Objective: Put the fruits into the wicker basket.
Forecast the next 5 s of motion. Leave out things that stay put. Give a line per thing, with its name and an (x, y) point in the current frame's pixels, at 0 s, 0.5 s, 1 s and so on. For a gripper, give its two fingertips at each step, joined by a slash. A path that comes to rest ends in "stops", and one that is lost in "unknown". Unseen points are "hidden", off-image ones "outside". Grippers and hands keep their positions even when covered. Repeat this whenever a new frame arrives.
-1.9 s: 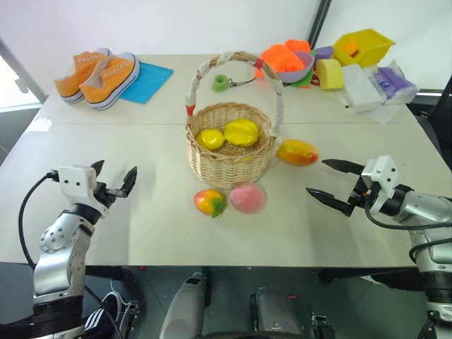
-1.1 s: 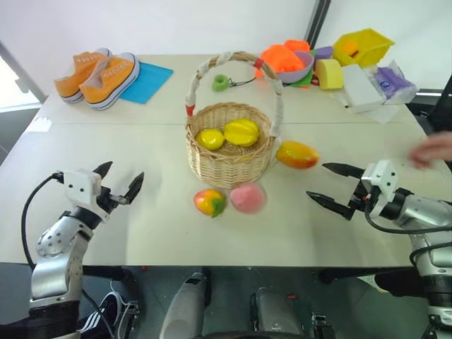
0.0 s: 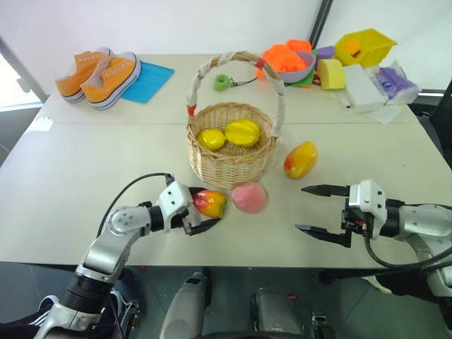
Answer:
red-yellow toy pepper: (210, 203) (203, 196) (197, 200) (193, 203) (195, 201) (203, 165) (218, 133) (223, 138) (222, 146) (222, 146) (226, 145)
left gripper: (209, 190)/(222, 218) (198, 186)/(212, 208) (193, 188)/(206, 211) (188, 186)/(203, 207) (193, 187)/(206, 206) (200, 150)/(219, 171) (212, 120)/(234, 137) (219, 116)/(242, 136) (219, 154)/(239, 187) (230, 183)/(246, 218) (202, 194)/(218, 229)
right gripper: (301, 189)/(295, 226) (300, 185)/(295, 222) (301, 172)/(293, 209) (295, 173)/(288, 211) (294, 175)/(288, 213) (294, 172)/(288, 210) (303, 150)/(289, 185) (307, 138)/(290, 172) (301, 154)/(289, 190) (290, 172)/(282, 211) (267, 172)/(257, 208)

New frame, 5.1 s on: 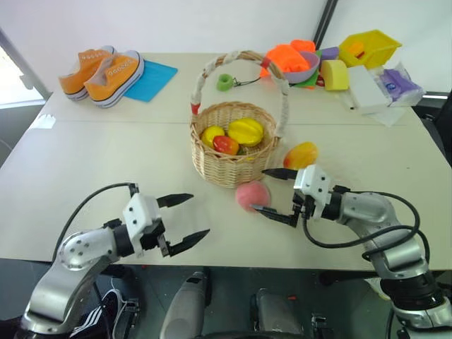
red-yellow toy pepper: (227, 145) (225, 147) (224, 146) (220, 146) stops
pink peach: (253, 196) (254, 197) (251, 182) (216, 109) (251, 141) stops
yellow-orange mango: (301, 158) (301, 158) (301, 158) (297, 157) (298, 157) (296, 157) (296, 157) (297, 157) (296, 157) (297, 156) (304, 137)
left gripper: (194, 196)/(210, 230) (190, 194)/(207, 228) (186, 186)/(205, 217) (162, 155)/(189, 178) (169, 163)/(194, 186) (208, 183)/(227, 214) (206, 183)/(226, 212) (204, 185)/(225, 215) (199, 177)/(220, 206) stops
right gripper: (261, 172)/(251, 206) (253, 180)/(244, 210) (253, 166)/(242, 196) (224, 90)/(203, 123) (232, 102)/(212, 137) (302, 134)/(284, 161) (305, 128)/(283, 148) (319, 131)/(291, 135) (311, 146)/(282, 151) (309, 149)/(287, 155) (311, 125)/(288, 139)

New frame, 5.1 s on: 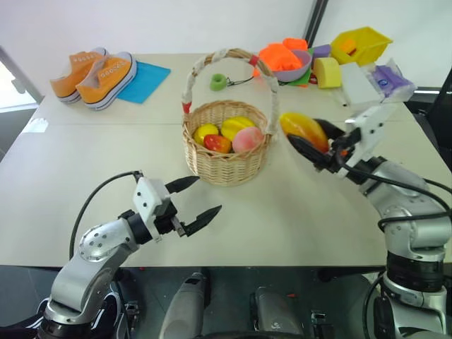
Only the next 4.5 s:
red-yellow toy pepper: (218, 144) (218, 144) (220, 144) (221, 145) (220, 145) (224, 148) (283, 148) (336, 150) stops
pink peach: (248, 142) (248, 142) (249, 142) (250, 142) (248, 142) (253, 144) (314, 149) (369, 155) stops
yellow-orange mango: (305, 133) (256, 136) (230, 135) (214, 142) (211, 143) (215, 147) (274, 146) (328, 146) stops
wicker basket: (229, 128) (229, 128) (230, 128) (231, 128) (229, 128) (233, 131) (299, 133) (357, 137) stops
yellow lemon: (206, 135) (206, 135) (208, 133) (211, 131) (208, 131) (210, 133) (269, 133) (322, 133) stops
yellow starfruit: (238, 130) (238, 130) (239, 130) (240, 130) (238, 130) (239, 130) (300, 134) (354, 138) stops
left gripper: (200, 177)/(222, 206) (177, 167)/(201, 193) (166, 160)/(191, 182) (163, 157)/(190, 178) (170, 157)/(195, 179) (170, 160)/(196, 182) (183, 158)/(207, 180) (195, 156)/(217, 179) (194, 159)/(216, 182) (192, 162)/(215, 184)
right gripper: (312, 119)/(287, 135) (258, 116)/(241, 145) (240, 97)/(221, 132) (242, 87)/(220, 125) (287, 98)/(260, 120) (272, 106)/(266, 108) (343, 114)/(333, 114) (414, 124)/(396, 120) (430, 127)/(390, 129) (351, 137)/(308, 161)

